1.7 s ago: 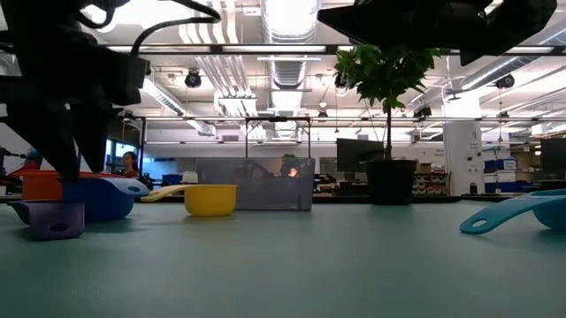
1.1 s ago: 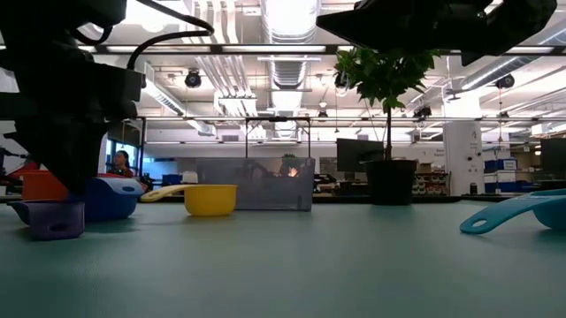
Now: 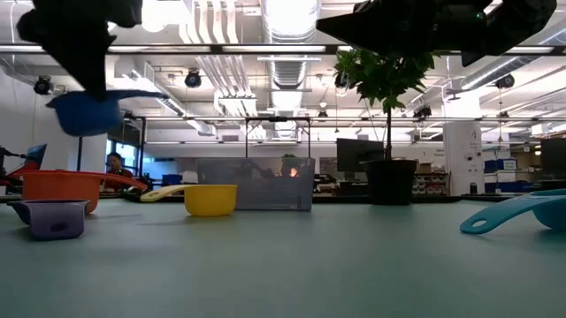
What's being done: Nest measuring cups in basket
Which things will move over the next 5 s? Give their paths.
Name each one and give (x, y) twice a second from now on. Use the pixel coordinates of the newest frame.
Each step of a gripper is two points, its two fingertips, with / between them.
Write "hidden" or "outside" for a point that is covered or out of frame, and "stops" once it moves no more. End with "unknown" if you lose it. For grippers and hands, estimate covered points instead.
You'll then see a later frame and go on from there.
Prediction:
blue measuring cup: (93, 110) (72, 136) (61, 155) (65, 174) (66, 181) stops
robot's left gripper: (99, 100)/(99, 100) (76, 128)/(76, 128) (72, 145)/(72, 145) (67, 151)/(70, 152) (74, 145)/(79, 147) (122, 148)/(122, 148) (123, 177)/(123, 177) (129, 175)/(129, 175) (142, 163)/(142, 163) (200, 52)/(200, 52) (169, 16)/(169, 16)
robot's right gripper: (318, 25)/(318, 25) (318, 25)/(318, 25) (318, 25)/(318, 25) (318, 25)/(318, 25) (318, 25)/(318, 25) (318, 25)/(318, 25) (318, 25)/(318, 25) (318, 25)/(318, 25) (318, 25)/(318, 25) (318, 26)/(318, 26) (310, 34)/(310, 34)

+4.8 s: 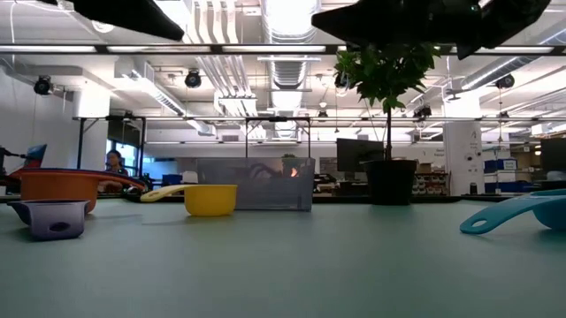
yellow measuring cup: (203, 199) (203, 199) (203, 199) (203, 199) (203, 199) (201, 198) (204, 171) (215, 107) (221, 64) (190, 119) (173, 149)
robot's left gripper: (179, 33)/(179, 33) (157, 29)/(157, 29) (164, 31)/(164, 31) (195, 72)/(195, 71) (212, 151)/(216, 154) (214, 192)/(218, 195) (221, 192)/(222, 192) (234, 112)/(234, 112) (229, 42)/(229, 42) (198, 116)/(198, 116) (161, 154)/(160, 154)
robot's right gripper: (313, 21)/(313, 21) (338, 30)/(338, 30) (343, 46)/(343, 46) (325, 63)/(325, 63) (313, 56)/(313, 56) (313, 72)/(313, 72) (315, 75)/(315, 75) (326, 65)/(326, 65) (335, 52)/(335, 52) stops

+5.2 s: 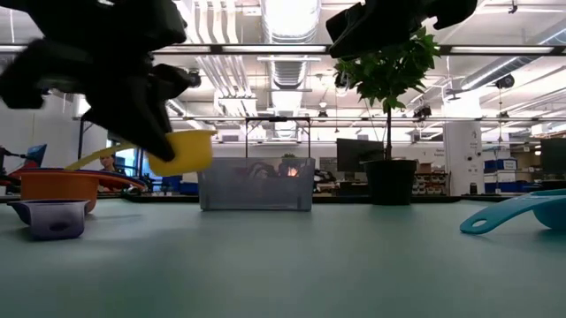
yellow measuring cup: (172, 152) (182, 170) (193, 187) (201, 201) (201, 201) (203, 200) (204, 198) (194, 186) (129, 134) (82, 137) (69, 158)
robot's left gripper: (174, 152)/(173, 153) (189, 179)/(183, 182) (177, 146)/(160, 149) (146, 201)/(145, 202) (190, 164)/(190, 164) (220, 148)/(220, 147) (212, 197)/(211, 204) (201, 188)/(200, 189) (104, 114)/(102, 114) (68, 144)/(66, 145) (54, 159)/(51, 159)

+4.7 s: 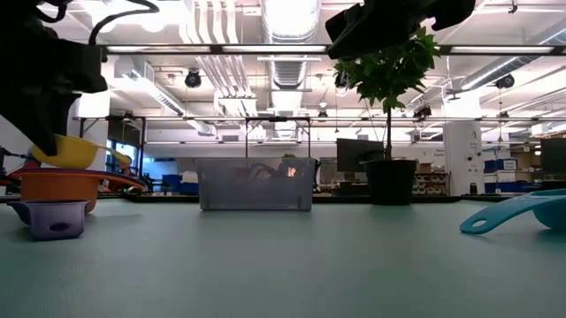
yellow measuring cup: (71, 153) (68, 162) (66, 170) (64, 178) stops
robot's left gripper: (57, 152)/(54, 153) (53, 164)/(47, 165) (67, 149)/(47, 154) (95, 131)/(94, 132) (113, 147)/(113, 147) (88, 169)/(88, 169) (98, 174)/(98, 174) (117, 161)/(117, 161) (96, 171)/(96, 171) (107, 171)/(107, 171) (114, 160)/(114, 160)

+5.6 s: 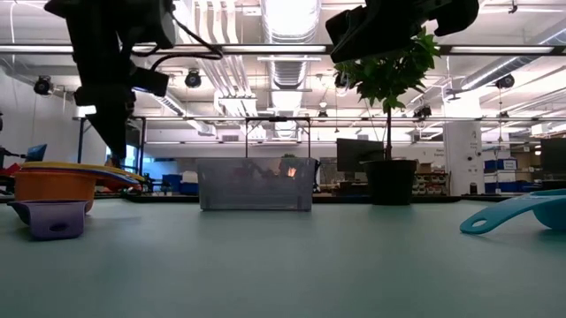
robot's left gripper: (121, 158)/(121, 158) (119, 168)/(119, 168) (112, 169)/(112, 169) (117, 155)/(117, 155) (133, 156)/(133, 156) (138, 145)/(138, 145) (132, 153)/(132, 153) (127, 158)/(127, 158) (112, 168)/(112, 168) (110, 168)/(110, 168) (132, 128)/(132, 128)
robot's right gripper: (335, 57)/(335, 57) (333, 55)/(333, 55) (333, 55)/(333, 55) (333, 55)/(333, 55) (333, 55)/(333, 55) (269, 56)/(269, 56) (148, 83)/(148, 83) (95, 142)/(95, 142) (109, 172)/(109, 172) (118, 174)/(118, 174) (148, 152)/(148, 152)

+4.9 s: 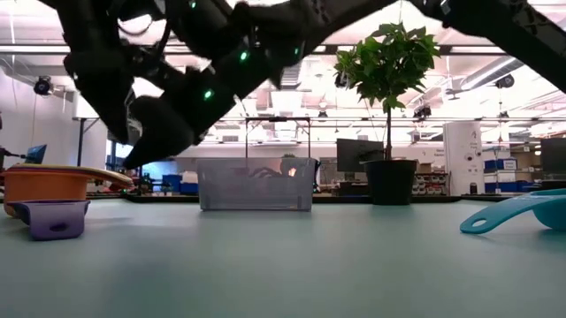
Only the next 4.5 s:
robot's left gripper: (125, 142)/(125, 142) (156, 58)/(156, 58) (171, 1)/(171, 1) outside outside outside outside outside outside outside
robot's right gripper: (136, 157)/(136, 157) (195, 115)/(195, 115) (390, 60)/(390, 60) (529, 87)/(508, 100) (417, 77)/(388, 86) (322, 29)/(307, 29) outside outside stops

